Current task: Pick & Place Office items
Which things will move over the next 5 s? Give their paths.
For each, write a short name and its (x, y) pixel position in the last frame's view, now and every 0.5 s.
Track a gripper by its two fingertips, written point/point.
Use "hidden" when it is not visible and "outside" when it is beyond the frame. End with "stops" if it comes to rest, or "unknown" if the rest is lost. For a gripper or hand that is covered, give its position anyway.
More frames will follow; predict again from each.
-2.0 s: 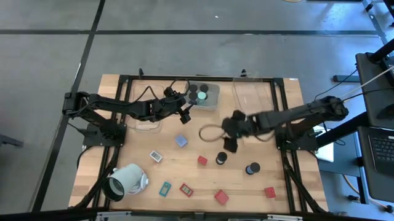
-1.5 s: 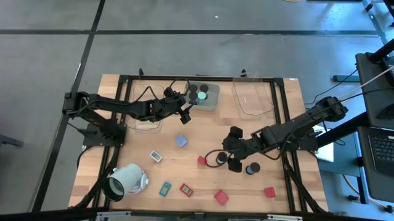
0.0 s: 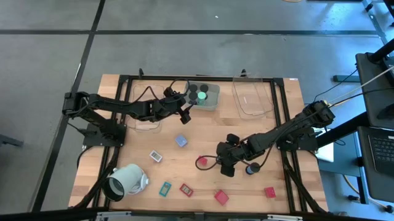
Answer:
white bottle with black cap: (221, 158) (219, 133) (215, 106) (213, 96) (212, 93) stops
robot's left gripper: (187, 95)/(193, 104) (187, 95)/(193, 104) (186, 95)/(193, 104) (186, 95)/(193, 105) (186, 95)/(192, 104) (186, 95)/(192, 104) (186, 95)/(192, 104) (186, 95)/(192, 105) (187, 98)/(192, 107) (190, 104)/(194, 114) (190, 108)/(194, 118)
robot's right gripper: (219, 161)/(221, 153) (216, 138)/(219, 130) (210, 103)/(214, 96) (211, 99)/(216, 93) (212, 91)/(218, 87) (210, 92)/(215, 88) (209, 93)/(216, 87) (217, 98)/(224, 89) (219, 134)/(223, 122) (234, 158)/(241, 150) (244, 168)/(253, 160)

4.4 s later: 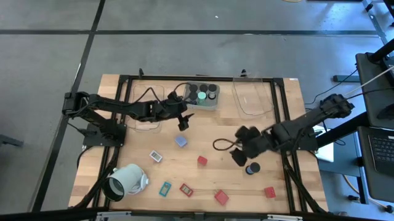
blue bottle with black cap: (252, 169) hidden hidden hidden hidden hidden (213, 93) (212, 96) (211, 97) stops
robot's left gripper: (190, 104)/(194, 114) (190, 107)/(194, 118) (190, 111)/(193, 122) (190, 111)/(193, 122) (189, 109)/(193, 120) (187, 105)/(192, 115) (176, 90)/(184, 100) (170, 84)/(178, 93) stops
robot's right gripper: (231, 153)/(237, 144) (243, 167)/(253, 159) (248, 171)/(258, 164) (250, 170)/(258, 166) (244, 162)/(251, 157) (225, 134)/(232, 128) (217, 101)/(223, 95) (214, 100)/(219, 94) stops

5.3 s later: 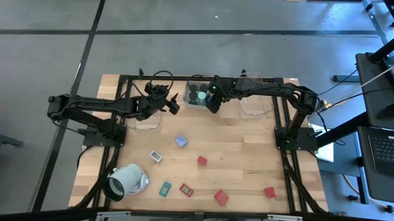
robot's left gripper: (169, 86)/(178, 93) (169, 86)/(178, 93) (169, 87)/(178, 94) (168, 87)/(177, 94) (168, 87)/(177, 94) (168, 87)/(177, 94) (168, 87)/(176, 95) (168, 89)/(177, 97) (169, 91)/(177, 98) (170, 98)/(179, 106) (173, 107)/(180, 116)
robot's right gripper: (212, 101)/(217, 96) (212, 101)/(217, 95) (212, 101)/(217, 96) (211, 102)/(216, 96) (211, 102)/(216, 96) (210, 102)/(215, 95) (217, 101)/(222, 93) (242, 134)/(248, 125) (255, 151)/(263, 143) (264, 171)/(276, 165) (263, 181)/(279, 177)

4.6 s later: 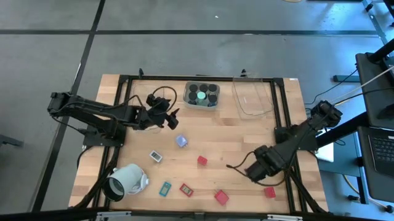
red box: (270, 192) (270, 192) (270, 192) (270, 192) (270, 192) hidden hidden (238, 134) hidden hidden hidden
robot's left gripper: (171, 101)/(179, 109) (173, 108)/(180, 117) (173, 108)/(180, 117) (173, 108)/(180, 117) (173, 108)/(180, 117) (173, 108)/(180, 117) (173, 109)/(180, 117) (174, 110)/(181, 119) stops
robot's right gripper: (264, 174)/(277, 169) (263, 182)/(278, 177) (260, 186)/(274, 180) (260, 193)/(273, 187) (270, 198)/(279, 193) (270, 196)/(274, 193) (247, 169)/(251, 167) (238, 133)/(242, 130) (247, 105)/(252, 103) (252, 104)/(257, 102) (246, 104)/(250, 103)

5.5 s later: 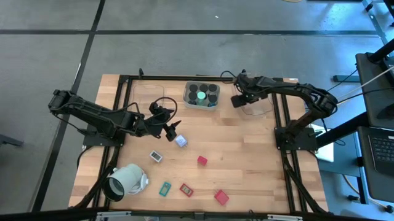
small red box: (202, 161) (202, 161) (202, 161) (202, 161) (202, 161) (202, 161) (202, 161) (202, 160) (213, 141) (220, 129) hidden
robot's right gripper: (243, 102)/(248, 101) (241, 100)/(248, 97) (240, 93)/(246, 90) (217, 134)/(221, 128) (203, 163)/(206, 151) (200, 165)/(204, 152) (199, 165)/(204, 153) (198, 163)/(201, 156) (201, 159)/(203, 154) (230, 113)/(234, 110) (252, 93)/(257, 91)

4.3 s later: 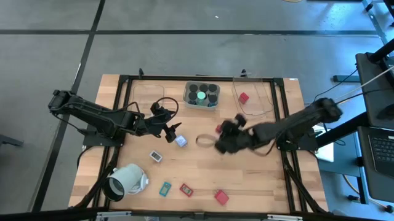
small red box: (220, 129) hidden hidden hidden (250, 95) stops
robot's right gripper: (217, 130)/(220, 126) (246, 98)/(250, 96) (249, 89)/(254, 87) (249, 88)/(253, 87) (250, 92)/(254, 91) (248, 93)/(253, 91) (247, 92)/(253, 90) (249, 90)/(256, 87) (228, 131)/(233, 125) (219, 187)/(220, 179) (213, 207)/(213, 192)

